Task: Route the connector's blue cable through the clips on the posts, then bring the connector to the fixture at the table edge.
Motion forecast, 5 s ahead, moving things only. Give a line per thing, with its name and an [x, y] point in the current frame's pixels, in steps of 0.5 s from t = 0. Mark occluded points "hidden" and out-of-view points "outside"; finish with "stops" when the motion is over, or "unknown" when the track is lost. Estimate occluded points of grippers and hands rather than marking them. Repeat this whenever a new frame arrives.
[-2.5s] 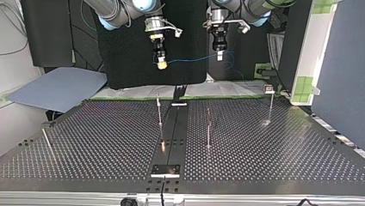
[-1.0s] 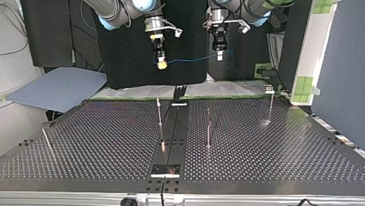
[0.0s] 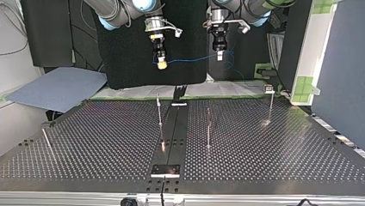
blue cable: [210, 57] [210, 57] [211, 55] [211, 55] [211, 55] [213, 59] [214, 65] [213, 73] [211, 81] [206, 91] [203, 96]
robot's left gripper: [220, 59] [220, 59] [220, 58] [220, 58] [220, 58] [219, 63] [230, 67] [234, 78] [238, 84] [235, 94] [234, 101]
robot's right gripper: [163, 65] [163, 66] [166, 64] [166, 63] [166, 63] [174, 69] [170, 73] [163, 81] [158, 88] [153, 98] [148, 102]

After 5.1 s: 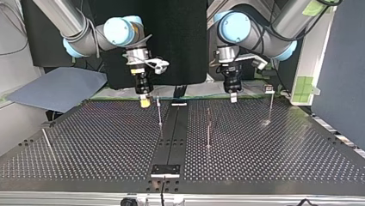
blue cable: [202, 97] [200, 101] [199, 104] [198, 107] [198, 108] [198, 111] [197, 116] stops
robot's left gripper: [234, 101] [230, 104] [228, 112] [228, 117] [227, 123] [229, 129] [230, 131] [233, 139] [236, 140] [238, 141] [235, 143]
robot's right gripper: [147, 102] [146, 103] [146, 104] [145, 105] [145, 107] [139, 110] [133, 113] [132, 118] [135, 123] [133, 130] [131, 131]

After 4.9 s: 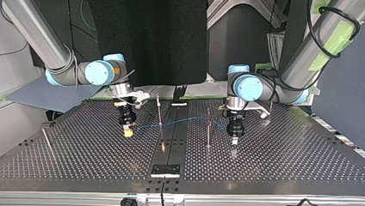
robot's left gripper: [235, 143] [235, 142] [236, 140] [234, 127] [230, 119] [226, 112] [221, 108] [217, 106] [214, 101] [212, 100] [202, 99]

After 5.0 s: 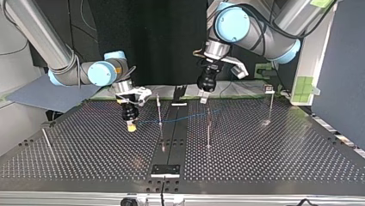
robot's left gripper: [202, 99] [187, 97] [186, 104] [195, 103] [196, 103] [195, 101] [189, 107] [192, 112] [190, 117] [193, 120] [196, 122]

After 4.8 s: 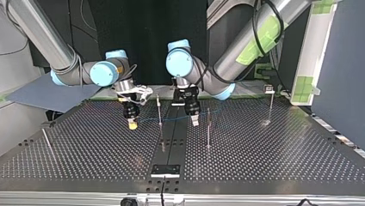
blue cable: [198, 114] [198, 114] [198, 114] [198, 114] [198, 112] [198, 109] [199, 104] [199, 100] [198, 96] [196, 94] [196, 93]
robot's left gripper: [196, 121] [195, 122] [194, 122] [193, 122] [190, 118] [188, 111] [189, 104] [190, 99] [184, 92] [180, 90] [179, 90]
robot's right gripper: [135, 124] [136, 122] [135, 122] [135, 122] [135, 121] [136, 117] [138, 114] [139, 108] [136, 103] [131, 97] [132, 88]

